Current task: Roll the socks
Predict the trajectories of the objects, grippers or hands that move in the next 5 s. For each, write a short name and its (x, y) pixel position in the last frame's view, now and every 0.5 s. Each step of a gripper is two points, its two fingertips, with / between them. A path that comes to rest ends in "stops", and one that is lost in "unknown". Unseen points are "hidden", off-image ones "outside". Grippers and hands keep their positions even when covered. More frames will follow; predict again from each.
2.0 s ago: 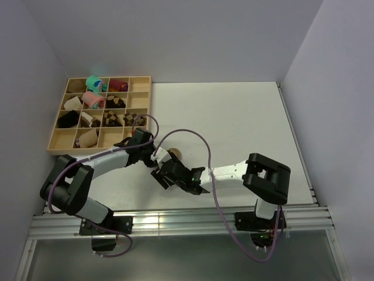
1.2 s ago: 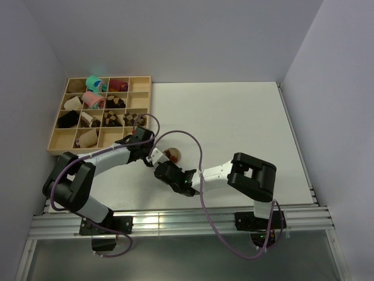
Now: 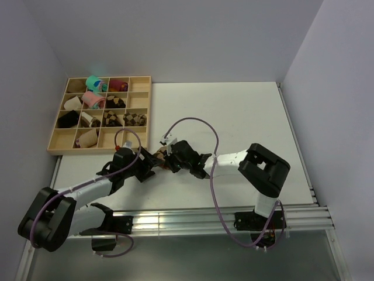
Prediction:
tan and red argyle sock roll: (162, 158) (157, 158) (154, 162) (155, 166) (155, 167) (157, 166) (159, 166) (160, 166) (148, 145) (127, 130) (117, 136)
robot's left gripper: (154, 172)/(163, 161) (151, 169)/(159, 160) (147, 168)/(154, 159) (144, 169)/(151, 160) (150, 165)/(157, 157) (153, 165)/(157, 160) (155, 162)/(156, 161) (154, 160)/(156, 158) (144, 141)/(146, 139) (117, 127)/(119, 125) (111, 133)/(112, 131)
robot's right gripper: (166, 164)/(166, 164) (162, 163)/(162, 163) (159, 166)/(159, 166) (160, 169)/(160, 169) (159, 170)/(159, 170) (159, 169)/(160, 170) (160, 168)/(165, 170) (174, 155)/(183, 154) (186, 151)/(196, 149) (194, 146)/(207, 143) (198, 151)/(211, 147)

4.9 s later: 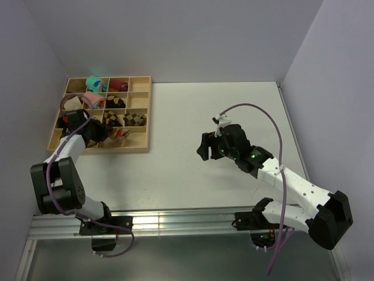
tan and red argyle sock roll: (117, 135) (113, 140) stops
robot's left gripper: (111, 132)/(112, 129) (106, 139)/(107, 137) (104, 140)/(105, 137) (103, 137)/(105, 135) (107, 137)/(109, 135) (108, 136)/(112, 134) (106, 140)/(117, 132) (99, 135)/(113, 122) (54, 116)/(72, 98) (25, 152)/(42, 129) (13, 172)/(28, 148)
robot's right gripper: (198, 150)/(211, 147) (199, 153)/(211, 150) (199, 154)/(211, 150) (199, 154)/(211, 151) (199, 154)/(211, 151) (199, 155)/(211, 151) (199, 152)/(212, 148) (205, 145)/(219, 141) (249, 115)/(272, 117) (295, 124)/(319, 129) (289, 124)/(314, 128)

